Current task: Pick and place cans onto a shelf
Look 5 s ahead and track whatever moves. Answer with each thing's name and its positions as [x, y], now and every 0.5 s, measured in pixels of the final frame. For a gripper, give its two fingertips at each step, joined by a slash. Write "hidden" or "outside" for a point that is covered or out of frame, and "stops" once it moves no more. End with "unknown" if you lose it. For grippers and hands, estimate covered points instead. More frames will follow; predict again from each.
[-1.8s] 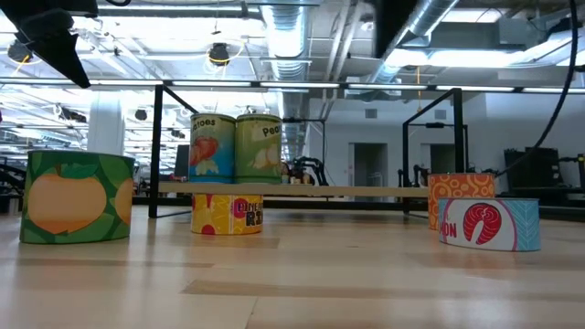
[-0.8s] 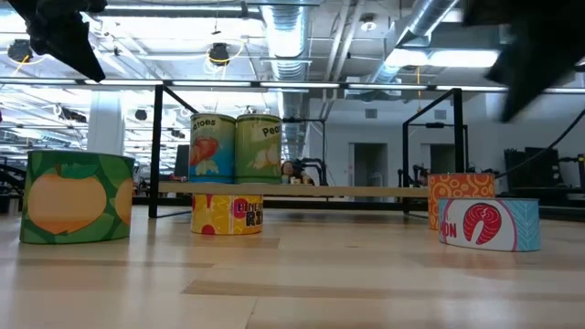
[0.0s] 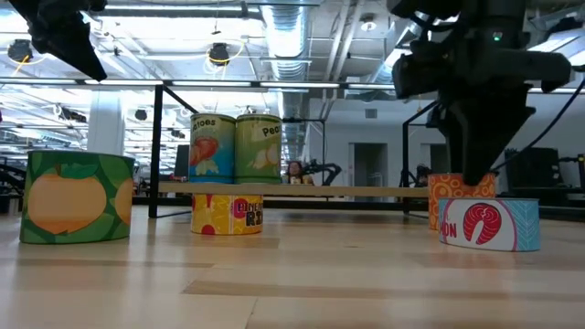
orange patterned can: [462, 202] [428, 190] [352, 151] [326, 163] [322, 170] stops
robot's left gripper: [103, 81]/[104, 81] [103, 81]/[104, 80] [103, 81]/[104, 81] [105, 80]/[106, 80] [106, 80]/[107, 80] [96, 86]/[96, 85] [87, 88]/[86, 86] [87, 88]/[86, 86] [100, 82]/[101, 80] stops
robot's right gripper: [470, 189]/[457, 190] [421, 170]/[421, 170] [334, 124]/[334, 124] [317, 156]/[317, 156] [312, 150]/[313, 151] [332, 62]/[332, 68] [403, 49]/[402, 55] [424, 120]/[422, 122] [485, 162]/[473, 166] [512, 212]/[498, 211] [497, 192]/[483, 193]

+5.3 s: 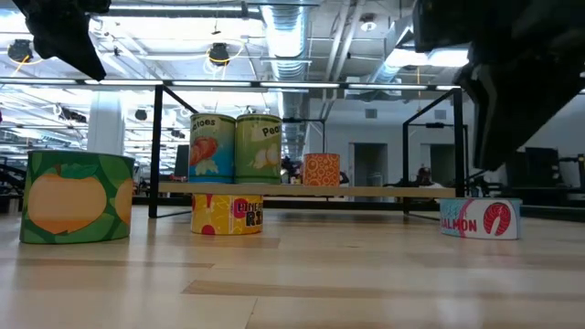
blue and white salmon can: [481, 218] [479, 218] [464, 212] [396, 178] [338, 154] [332, 165] [364, 175] [374, 177] stops
robot's right gripper: [485, 172]/[478, 170] [476, 204]/[471, 201] [485, 227]/[479, 223] [428, 175]/[427, 175] [324, 145]/[324, 145] [323, 158]/[323, 158] [361, 172]/[362, 172] [365, 174]/[366, 174] [364, 174]/[367, 173] [350, 124]/[353, 126] [333, 28]/[332, 37]

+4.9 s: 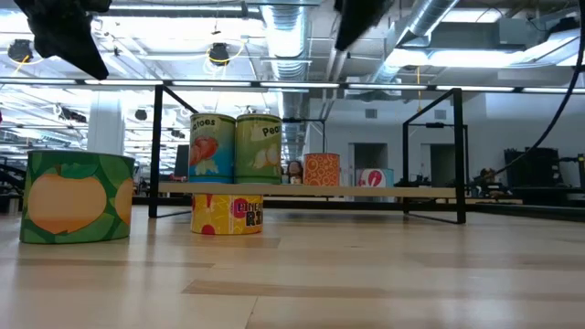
green peach can: [78, 196] [78, 196] [78, 196] [78, 196] [77, 196] [188, 93] [334, 90] [330, 119] [327, 149] [324, 166] [324, 166]
robot's left gripper: [104, 80]/[106, 78] [105, 80]/[106, 77] [169, 21]/[164, 11] [120, 146]/[110, 142] [109, 181]/[100, 180] [199, 97]/[199, 97] [327, 75]/[327, 75] [333, 145]/[333, 145] [323, 151]/[323, 151] [324, 151]/[325, 151] [289, 72]/[289, 70]
robot's right gripper: [341, 46]/[338, 54] [349, 27]/[348, 33] [384, 72]/[381, 75] [389, 74]/[385, 76] [394, 77]/[391, 79] [459, 89]/[453, 88] [542, 58]/[534, 58] [565, 38]/[555, 40] [566, 40]/[556, 42] [566, 41]/[558, 42] [562, 42]/[553, 44]

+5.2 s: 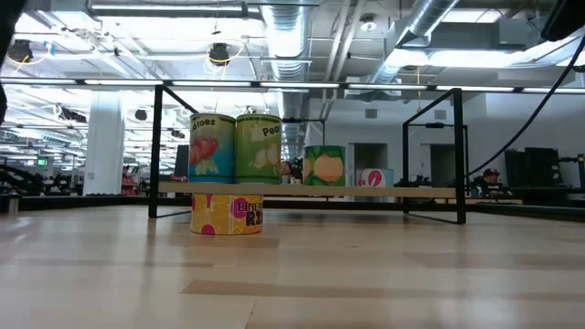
yellow pineapple can: [227, 214] [227, 214] [227, 214] [226, 214] [226, 214] [236, 214] [276, 198] [343, 138] [375, 94] [384, 121] [389, 150]
robot's left gripper: outside outside [116, 8]/[116, 7] [106, 66]/[106, 66] [116, 74]/[116, 74] [120, 71]/[120, 71] [124, 71]/[124, 70] [124, 71]/[124, 71] [123, 72]/[123, 72] [124, 72]/[124, 72] [133, 74]/[133, 74]
robot's right gripper: [554, 42]/[546, 44] [501, 26]/[498, 30] [346, 41]/[342, 46] [253, 119]/[252, 119] [227, 178]/[225, 177] [239, 216]/[237, 213] [271, 211]/[271, 211] [341, 131]/[341, 131] [369, 86]/[369, 85] [380, 125]/[379, 124] [384, 144]/[384, 144]

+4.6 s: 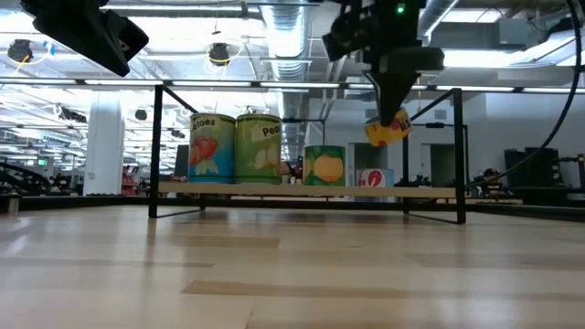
yellow pineapple can: [388, 128] [389, 155] [385, 167] [383, 176] stops
robot's left gripper: [124, 72]/[124, 72] [133, 74]/[133, 74] [137, 74]/[137, 74] [137, 74]/[137, 74] [137, 73]/[137, 73] [135, 73]/[135, 73] [99, 70]/[99, 70] [17, 29]/[16, 28] outside outside [100, 10]/[100, 10]
robot's right gripper: [386, 127]/[386, 127] [385, 151]/[385, 151] [376, 169]/[376, 169] [385, 172]/[384, 170] [380, 164]/[379, 162] [369, 69]/[368, 71] outside outside outside [461, 14]/[451, 23] [491, 40]/[479, 48]

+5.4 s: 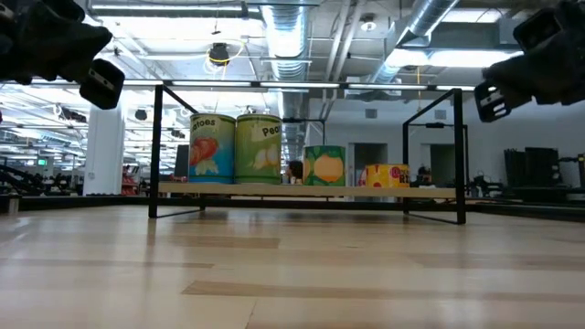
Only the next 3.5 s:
robot's left gripper: [105, 34]/[104, 34] [96, 33]/[96, 33] [119, 53]/[119, 53] stops
robot's right gripper: [492, 64]/[482, 71] [485, 87]/[476, 93] stops

